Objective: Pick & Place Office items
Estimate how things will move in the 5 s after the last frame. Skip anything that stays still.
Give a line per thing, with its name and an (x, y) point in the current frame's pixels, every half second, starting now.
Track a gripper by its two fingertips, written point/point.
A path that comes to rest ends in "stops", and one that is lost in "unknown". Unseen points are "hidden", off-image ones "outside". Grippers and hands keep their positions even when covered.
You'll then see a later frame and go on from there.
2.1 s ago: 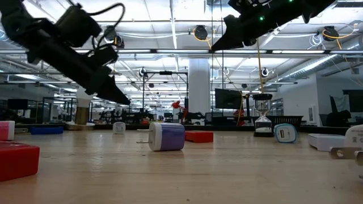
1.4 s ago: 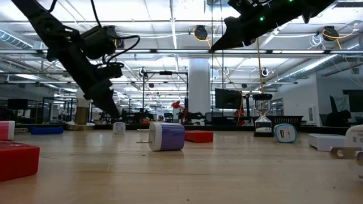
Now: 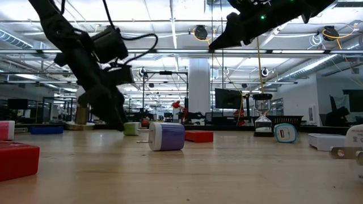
green and white USB charger: (132, 129) (132, 129) (141, 113) (156, 87) (159, 83) (160, 85) (163, 89) (167, 93) (213, 97) (261, 88) hidden
robot's left gripper: (129, 128)/(124, 131) (134, 133)/(129, 136) (142, 126)/(140, 128) (158, 88)/(160, 90) (159, 86)/(161, 88) (159, 86)/(161, 87) (159, 84)/(161, 86) (155, 90)/(160, 92) (154, 99)/(156, 101) (156, 89)/(157, 89) (152, 84)/(152, 84)
robot's right gripper: (209, 47)/(209, 47) (209, 47)/(209, 47) (209, 48)/(209, 48) (186, 70)/(190, 77) (159, 72)/(168, 90) (150, 75)/(158, 90) (152, 77)/(156, 86) (160, 91)/(165, 98) (216, 88)/(222, 91) (255, 91)/(262, 91) (267, 111)/(274, 110)

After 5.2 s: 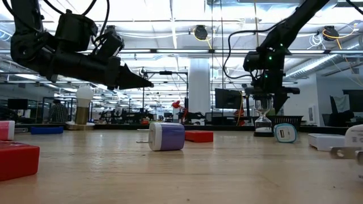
robot's right gripper: (265, 116)/(273, 115) (265, 121)/(273, 121) (267, 123)/(274, 123) (266, 129)/(274, 129) (265, 129)/(276, 128) (262, 119)/(274, 119) (279, 111)/(283, 110) (276, 121)/(276, 121) (274, 118)/(275, 118) (274, 123)/(274, 123) (268, 122)/(268, 122)

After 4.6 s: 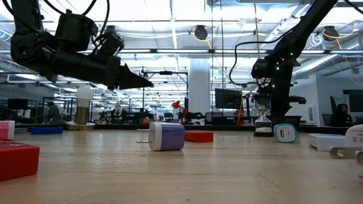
flat white box: (328, 142) (328, 142) (328, 142) (328, 142) (328, 142) (328, 142) (328, 142) (328, 142) (328, 142) (326, 142) (314, 142)
robot's left gripper: (152, 84)/(152, 84) (152, 84)/(152, 84) (151, 86)/(151, 86) (140, 82)/(140, 82) stops
robot's right gripper: (274, 124)/(274, 124) (268, 123)/(268, 123) (273, 104)/(273, 104) (265, 82)/(265, 82) (247, 74)/(247, 74) (235, 77)/(235, 77) (231, 76)/(230, 77) (262, 103)/(244, 97) (338, 125)/(296, 114) (342, 139)/(299, 126) (333, 131)/(288, 118)

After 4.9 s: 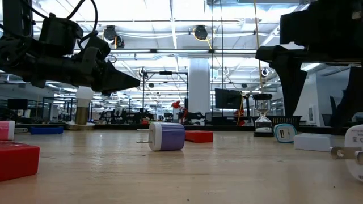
flat white box: (314, 142) (311, 142) (314, 122) (327, 77) (344, 32) hidden hidden hidden hidden hidden hidden
robot's right gripper: (335, 129)/(291, 117) (335, 149)/(292, 136) (336, 153)/(307, 146) (323, 65)/(317, 78) outside outside outside outside outside outside outside

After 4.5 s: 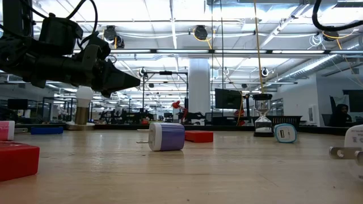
robot's left gripper: (140, 83)/(140, 81) (140, 83)/(140, 81) (140, 83)/(140, 81) (140, 83)/(140, 81) (140, 83)/(140, 81) (141, 76)/(141, 75) (145, 70)/(145, 69) (150, 76)/(149, 75) (137, 83)/(136, 83) (129, 87)/(128, 87) (129, 92)/(129, 92)
robot's right gripper: outside outside outside outside outside outside outside (218, 62)/(218, 62) (186, 80)/(187, 82) (162, 99)/(162, 100) (172, 133)/(167, 128)

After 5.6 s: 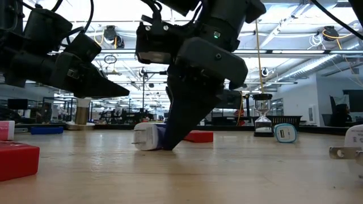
purple and white USB charger: (153, 137) (153, 137) (151, 136) (140, 135) (119, 135) (118, 136) (120, 136) (125, 133) (140, 118) (155, 103) (167, 91)
robot's left gripper: (129, 93)/(129, 93) (129, 93)/(128, 93) (129, 92)/(129, 92) (129, 92)/(129, 92) (130, 92)/(129, 92) (130, 91)/(130, 91) (131, 91)/(130, 91) (131, 91)/(130, 90) (131, 91)/(130, 90) (131, 91)/(130, 90) (140, 77)/(140, 76)
robot's right gripper: (168, 149)/(168, 146) (160, 109)/(145, 108) (156, 141)/(145, 134) (147, 144)/(144, 140) (138, 146)/(138, 145) (146, 100)/(143, 100) (118, 100)/(106, 100) (120, 140)/(108, 136) (120, 146)/(117, 143) (125, 112)/(127, 112) (162, 94)/(167, 92)

